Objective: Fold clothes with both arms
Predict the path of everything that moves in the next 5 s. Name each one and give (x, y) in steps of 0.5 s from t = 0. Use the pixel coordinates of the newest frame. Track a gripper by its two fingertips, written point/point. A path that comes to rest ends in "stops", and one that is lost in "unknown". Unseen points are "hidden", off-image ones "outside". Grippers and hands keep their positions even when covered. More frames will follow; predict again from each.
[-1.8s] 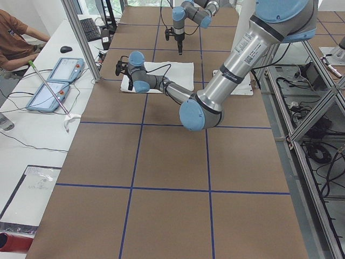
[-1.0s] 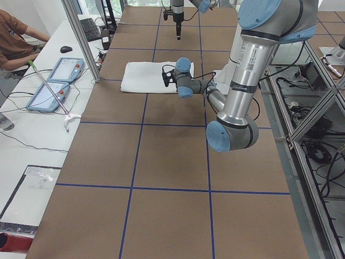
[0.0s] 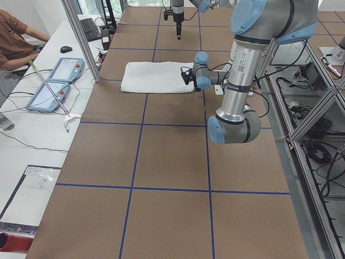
robot's left gripper: (195, 91)/(190, 82) (193, 94)/(189, 85) (192, 93)/(188, 86) (191, 93)/(189, 87) (190, 92)/(188, 86) (190, 90)/(188, 87) (189, 87)/(189, 86) (188, 85)/(188, 84) (186, 84)/(186, 84) stops
robot's right gripper: (179, 40)/(180, 34) (179, 40)/(180, 33) (179, 40)/(180, 33) (179, 40)/(180, 33) (180, 40)/(180, 33) (180, 40)/(180, 34) (180, 42)/(183, 35) (183, 51)/(188, 45) (189, 59)/(194, 53) (192, 64)/(198, 59) (190, 67)/(197, 61)

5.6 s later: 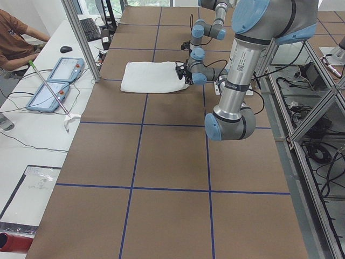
white cloth: (157, 77) (157, 77) (157, 77) (157, 77) (157, 77) (157, 77) (158, 76) (158, 76) (162, 76) (177, 77) (181, 78)
robot's left gripper: (185, 83)/(185, 83) (185, 83)/(185, 83) (185, 83)/(185, 83) (185, 83)/(185, 83) (185, 83)/(185, 83) (185, 83)/(185, 83) (185, 83)/(185, 83) (185, 82)/(185, 81) (189, 75)/(189, 75) (208, 67)/(208, 67) (216, 63)/(216, 63)
robot's right gripper: (188, 70)/(194, 65) (188, 70)/(194, 65) (188, 70)/(194, 65) (188, 70)/(194, 65) (189, 70)/(194, 66) (190, 70)/(194, 67) (191, 69)/(192, 69) (190, 69)/(190, 68) (192, 65)/(192, 65) (207, 60)/(208, 59) (209, 57)/(209, 57)

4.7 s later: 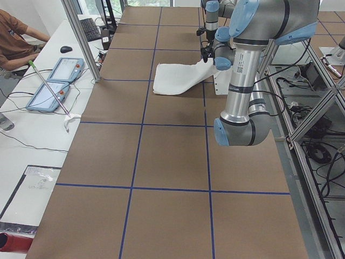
white cloth: (182, 77) (180, 78) (178, 79) (177, 80) (175, 80) (173, 81) (171, 81) stops
robot's left gripper: (214, 64)/(214, 64) (212, 64)/(211, 64) (188, 64)/(188, 64) (173, 73)/(173, 73) (172, 75)/(171, 75) (167, 78)/(167, 78) (165, 78)/(165, 78) (162, 81)/(160, 73) (160, 83)/(156, 71) (155, 85)/(153, 73) (155, 86)/(153, 74)
robot's right gripper: (211, 58)/(212, 58) (203, 57)/(204, 57) (189, 59)/(190, 59) (178, 59)/(178, 58) (170, 62)/(171, 61) (168, 62)/(169, 62) (166, 63)/(167, 63) (162, 61)/(166, 59) (160, 61)/(168, 57) (160, 65)/(166, 59) (158, 68)/(164, 63)

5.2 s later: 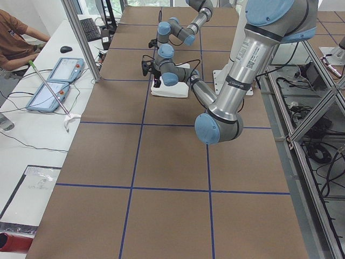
robot's left gripper: (154, 87)/(152, 74) (154, 86)/(152, 74) (154, 86)/(152, 74) (154, 86)/(153, 74) (155, 86)/(153, 74) (155, 87)/(153, 75) (154, 87)/(152, 75) (154, 87)/(152, 75) (154, 87)/(152, 75) (154, 86)/(152, 74) (146, 87)/(146, 74)
robot's right gripper: (159, 69)/(164, 64) (159, 70)/(163, 66) (160, 71)/(163, 68) (162, 70)/(163, 70) (162, 70)/(163, 69) (159, 69)/(161, 67) (159, 68)/(160, 67) (160, 66)/(160, 65) (160, 61)/(160, 61) (156, 58)/(158, 56) (142, 40)/(149, 34)

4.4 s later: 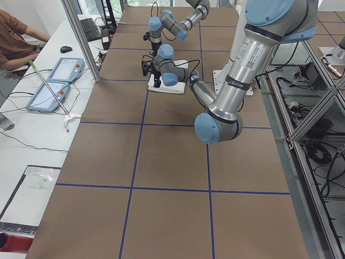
robot's left gripper: (154, 86)/(152, 74) (149, 86)/(148, 74) (134, 99)/(137, 86) (121, 129)/(129, 118) (122, 163)/(134, 149) (120, 175)/(132, 160) (125, 184)/(135, 167) (132, 185)/(140, 167) stops
robot's right gripper: (157, 59)/(159, 58) (144, 45)/(151, 39) (142, 18)/(146, 12) (156, 1)/outside outside outside outside outside (168, 3)/outside (166, 6)/(167, 2) (166, 6)/(166, 2)

